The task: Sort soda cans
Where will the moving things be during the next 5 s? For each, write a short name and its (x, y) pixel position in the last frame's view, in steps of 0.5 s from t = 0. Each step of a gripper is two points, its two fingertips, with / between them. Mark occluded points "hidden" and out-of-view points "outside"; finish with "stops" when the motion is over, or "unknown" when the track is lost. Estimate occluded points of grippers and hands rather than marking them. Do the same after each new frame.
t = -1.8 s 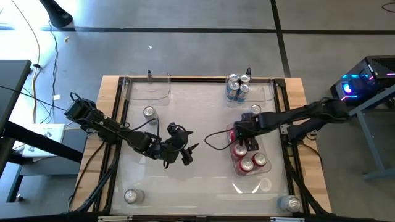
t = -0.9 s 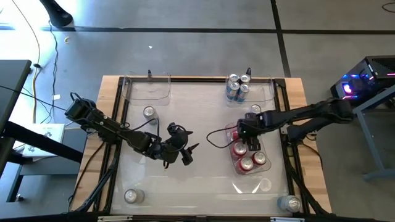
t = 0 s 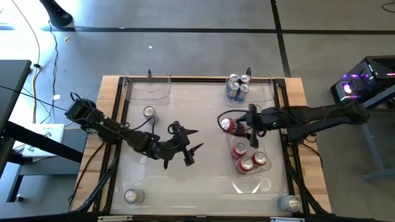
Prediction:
red soda can: (231, 126) (221, 148) (219, 147) (219, 147) (219, 147) (218, 146) (219, 146) (216, 148) (212, 151) (207, 155) (207, 157)
robot's left gripper: (198, 132)/(203, 144) (209, 142)/(210, 158) (215, 144)/(212, 160) (215, 138)/(216, 155) (215, 135)/(217, 152) (216, 135)/(216, 152) (215, 136)/(216, 153) (216, 139)/(216, 154) (205, 145)/(205, 159) (206, 150)/(206, 163) (209, 150)/(208, 165)
robot's right gripper: (234, 135)/(234, 123) (222, 155)/(219, 143) (221, 154)/(218, 142) (221, 153)/(218, 141) (221, 154)/(218, 142) (221, 153)/(218, 141) (221, 154)/(219, 142) (221, 154)/(219, 141) (223, 152)/(222, 137) stops

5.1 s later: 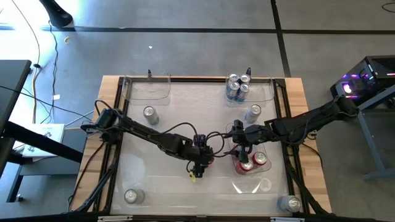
red soda can: (207, 157) (206, 157) (206, 157) (209, 154) (225, 136) (245, 130) (255, 136) (254, 143) (253, 144) stops
robot's left gripper: (209, 150)/(208, 165) (194, 140)/(196, 156) (191, 147)/(195, 161) (195, 146)/(200, 160) (182, 136)/(190, 149) stops
robot's right gripper: (224, 153)/(222, 139) (212, 165)/(208, 150) (206, 164)/(203, 150) (204, 163)/(202, 151) (216, 139)/(220, 127) (248, 126)/(254, 117) (251, 138)/(257, 128) (249, 144)/(255, 134) (247, 146)/(253, 137) (249, 146)/(255, 137) (251, 145)/(258, 134)

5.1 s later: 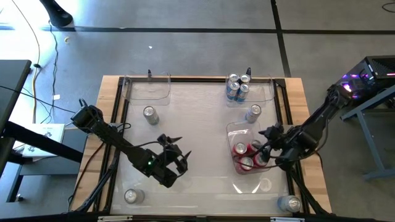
silver soda can: (151, 115) (151, 115) (151, 115) (151, 115) (151, 115) (151, 115) (151, 115) (152, 115) (153, 115) (153, 113) (155, 100)
robot's left gripper: (182, 138)/(191, 151) (203, 140)/(208, 152) (223, 140)/(225, 148) (228, 140)/(229, 147) (196, 138)/(198, 145) (164, 119)/(168, 129) (149, 106)/(154, 119) (143, 102)/(149, 114) (150, 107)/(155, 118) (152, 108)/(157, 118) (153, 99)/(162, 104)
robot's right gripper: (252, 144)/(258, 133) (244, 153)/(247, 138) (242, 156)/(244, 139) (242, 157)/(244, 140) (241, 158)/(242, 142) (236, 159)/(239, 143) stops

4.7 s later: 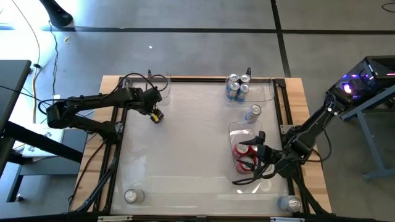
silver soda can: (153, 113) (157, 92) (159, 79) (160, 79) (162, 84) (163, 89) (162, 91) (161, 92) (160, 91) (160, 90) (158, 88)
robot's left gripper: (150, 108)/(158, 114) (149, 79)/(160, 82) (154, 78)/(164, 81) (155, 75)/(166, 77) (155, 74)/(167, 77) (156, 67)/(167, 74) (148, 88)/(159, 93) (155, 91)/(166, 94) (154, 92)/(164, 95) (152, 92)/(161, 94) (151, 89)/(160, 92)

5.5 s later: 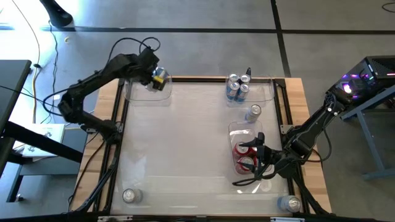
silver soda can: (157, 80) (156, 123) (159, 152) (161, 157) (163, 155) (164, 152) (173, 146) (173, 149) (171, 156) stops
robot's left gripper: (150, 81)/(159, 85) (148, 123)/(157, 130) (153, 151)/(161, 159) (155, 154)/(163, 161) (156, 151)/(166, 158) (157, 149)/(168, 156) (168, 141)/(176, 151) (171, 141)/(179, 151) (170, 140)/(177, 150) (164, 141)/(160, 155) (174, 146)/(166, 159)

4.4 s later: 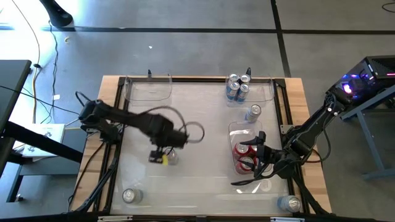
silver soda can: (171, 156) (171, 156) (171, 156) (173, 151) (176, 144) (176, 144) (176, 144) (176, 144) (176, 145) stops
robot's left gripper: (165, 137)/(162, 152) (171, 145)/(163, 158) (174, 148)/(168, 161) (172, 141)/(177, 151) (172, 135)/(180, 144) (172, 137)/(180, 148) (173, 135)/(180, 146) (173, 133)/(181, 144) (172, 140)/(179, 151) (175, 140)/(181, 152) (177, 140)/(182, 152)

